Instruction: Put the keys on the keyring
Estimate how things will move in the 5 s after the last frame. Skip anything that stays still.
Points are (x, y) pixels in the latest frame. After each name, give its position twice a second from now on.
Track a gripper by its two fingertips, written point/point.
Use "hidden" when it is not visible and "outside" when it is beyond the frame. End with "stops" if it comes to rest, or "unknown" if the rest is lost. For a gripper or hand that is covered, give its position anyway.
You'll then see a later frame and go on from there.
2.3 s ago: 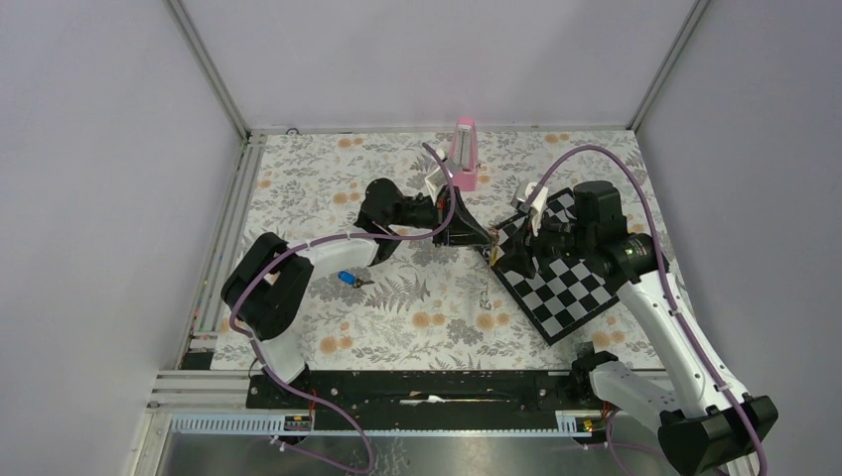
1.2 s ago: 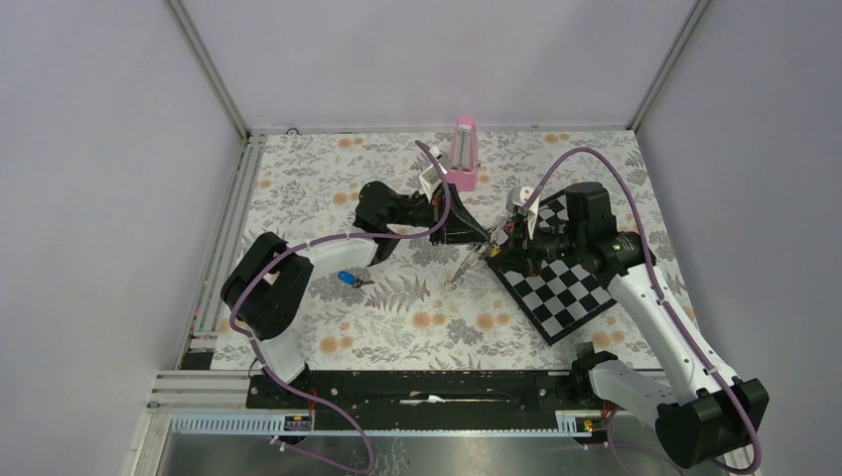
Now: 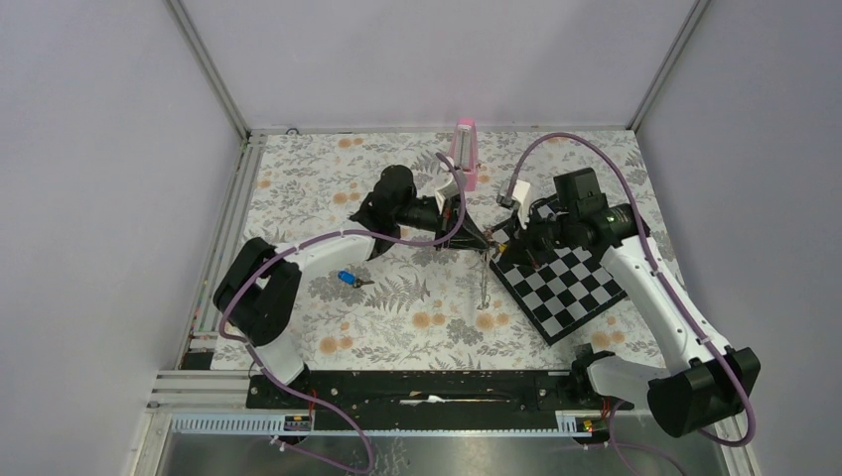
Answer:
large metal keyring: (485, 276) (465, 276) (421, 272) (404, 281) (420, 305) (429, 308) stops
yellow-tagged key: (501, 249) (480, 245) (444, 254) (432, 276) (450, 313) (465, 326) (470, 332) stops
robot's left gripper: (489, 246)/(489, 246) (457, 231)/(457, 246) (367, 183)/(383, 199) (325, 179)/(350, 190) (324, 182)/(351, 193) (323, 183)/(350, 196) (316, 184)/(345, 197) (320, 198)/(347, 212) (346, 239)/(363, 264) (354, 249)/(370, 275) (328, 229)/(352, 245)
robot's right gripper: (502, 258)/(502, 258) (483, 259)/(483, 259) (430, 249)/(430, 249) (440, 297)/(440, 297) (459, 324)/(459, 324) (475, 333)/(476, 330) (478, 330)/(481, 318) (467, 294)/(478, 263) (462, 289)/(475, 257) (445, 324)/(447, 297) (444, 326)/(445, 306)

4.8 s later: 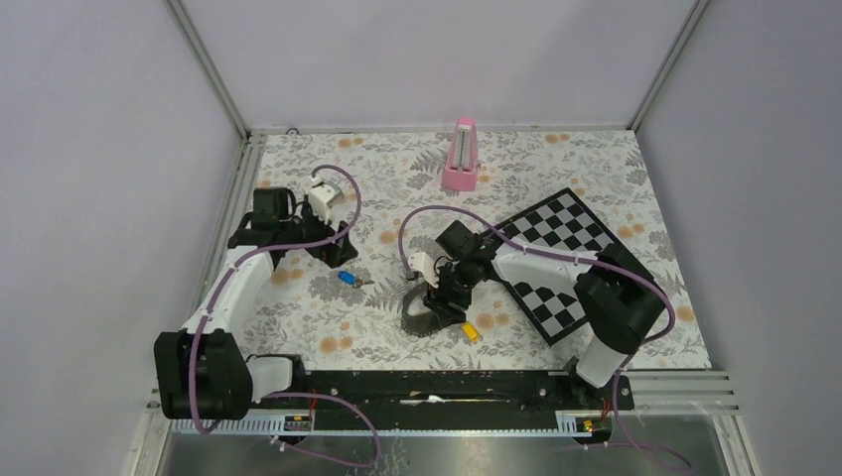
robot's right gripper: (442, 325)/(444, 304) (445, 323)/(446, 309) (449, 326)/(449, 321) (444, 324)/(444, 323) (445, 329)/(445, 327) (445, 334)/(446, 329) (444, 336)/(445, 330) (445, 335)/(445, 326) (447, 339)/(446, 331) (446, 335)/(446, 335) (445, 324)/(445, 324)

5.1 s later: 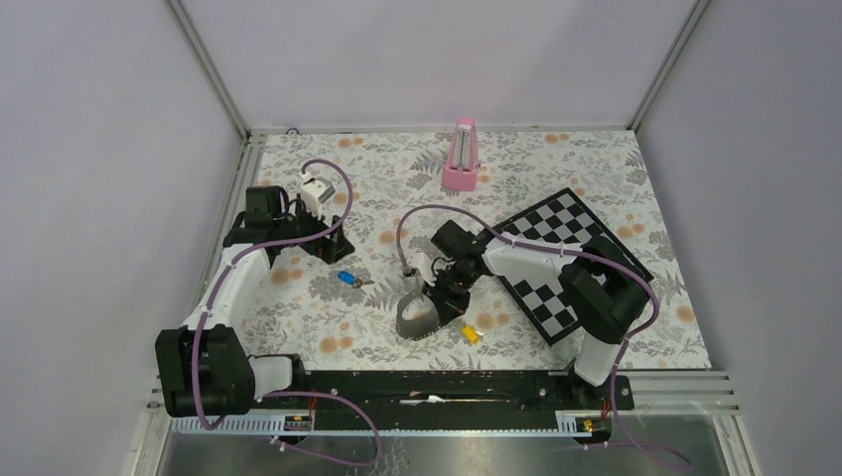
large metal keyring: (421, 313) (422, 298) (423, 293) (422, 293) (422, 293) (421, 293) stops
yellow-tagged key: (471, 334) (462, 326) (458, 322) stops
robot's right gripper: (443, 322)/(443, 322) (446, 306)/(448, 302) (439, 305)/(445, 294) (435, 321)/(440, 311) (432, 323)/(437, 314) (429, 320)/(434, 314) (429, 318)/(432, 314) stops

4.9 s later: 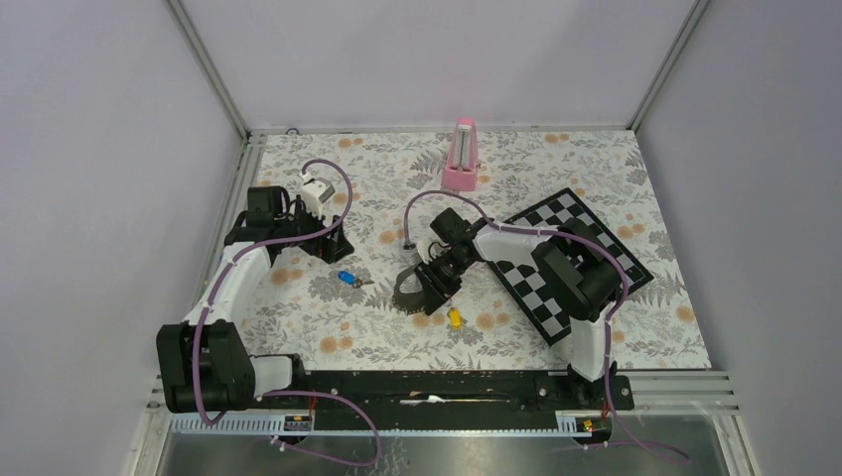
large metal keyring: (417, 288) (417, 288) (417, 288) (417, 288) (414, 290) (417, 287) (424, 280) (444, 264) (447, 262) stops
yellow-tagged key: (455, 318) (455, 318) (454, 317) (454, 317) (454, 317) (452, 303) (450, 280) hidden hidden (451, 249) (450, 250)
red-tagged key: hidden (470, 264) (470, 264) (470, 264) (470, 264) (465, 271) (458, 282) (427, 265) (435, 264) (447, 264) (447, 264)
robot's left gripper: (330, 233)/(353, 248) (330, 233)/(353, 248) (330, 233)/(353, 248) (330, 233)/(353, 248) (330, 233)/(353, 248) (334, 231)/(356, 245) (381, 226)/(390, 248) (433, 226)/(433, 251) (444, 228)/(443, 242) (447, 232)/(446, 235) (447, 231)/(447, 231)
robot's right gripper: (428, 313)/(431, 309) (424, 309)/(428, 305) (424, 310)/(428, 307) (425, 309)/(427, 308) (426, 310)/(426, 310) (430, 294)/(430, 294) (433, 261)/(433, 261) (443, 240)/(443, 240) (448, 233)/(448, 233) stops

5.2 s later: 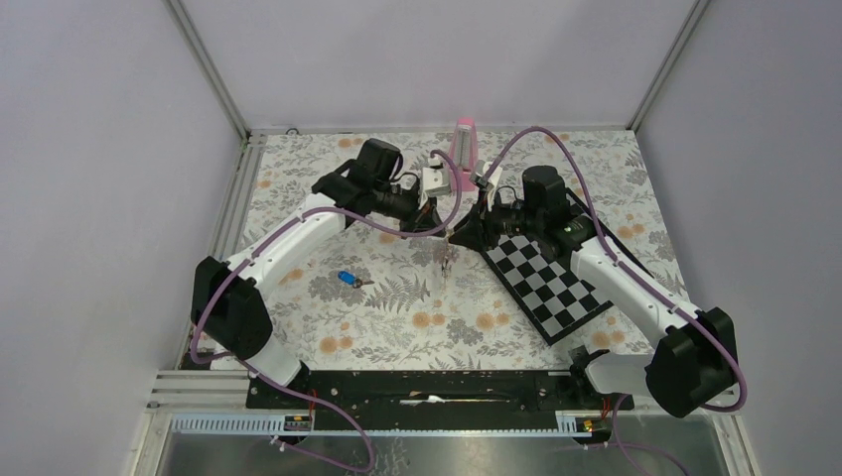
robot's right gripper: (449, 238)/(454, 229) (447, 241)/(450, 232) (447, 244)/(448, 241) (447, 245)/(447, 245) (447, 239)/(447, 239) (444, 223)/(444, 223) (444, 223)/(444, 223) (446, 228)/(447, 225) (448, 235)/(450, 224) (446, 242)/(449, 233) (444, 243)/(444, 242)

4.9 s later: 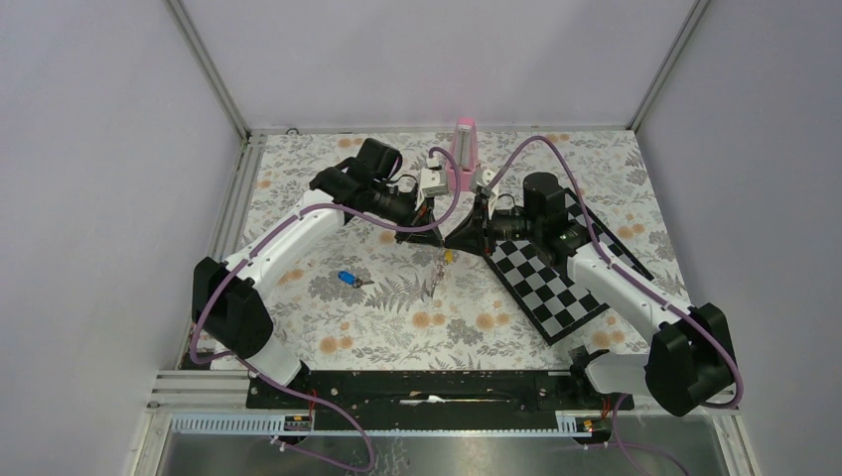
large metal keyring: (438, 271) (444, 267) (441, 253) (445, 256) (445, 255) (443, 261) (429, 265) (433, 268) (426, 264) (406, 232) (386, 190)
yellow-tagged key: (449, 256) (450, 250) (456, 237) (450, 239) (442, 243) (451, 246) (440, 253) (443, 255) (439, 253) (414, 230) hidden
red-tagged key: (441, 274) (448, 269) (454, 249) (447, 261) (440, 254) (444, 263) (429, 273) (439, 271) (432, 267) (397, 227) (367, 203)
robot's left gripper: (444, 244)/(444, 244) (443, 232)/(443, 240) (437, 219)/(438, 226) (444, 219)/(444, 223) (444, 223)/(444, 223) (446, 227)/(446, 227) (431, 243)/(431, 243) (435, 247)/(435, 247) (430, 241)/(430, 241) (408, 206)/(408, 206) (381, 166)/(381, 166)
robot's right gripper: (444, 243)/(444, 240) (444, 241)/(444, 241) (447, 220)/(447, 220) (446, 221)/(446, 221) (447, 221)/(447, 221) (451, 236)/(455, 224) (457, 246)/(462, 230) (456, 248)/(460, 232) (458, 250)/(465, 227) (457, 254)/(467, 225) (413, 288)/(413, 253)

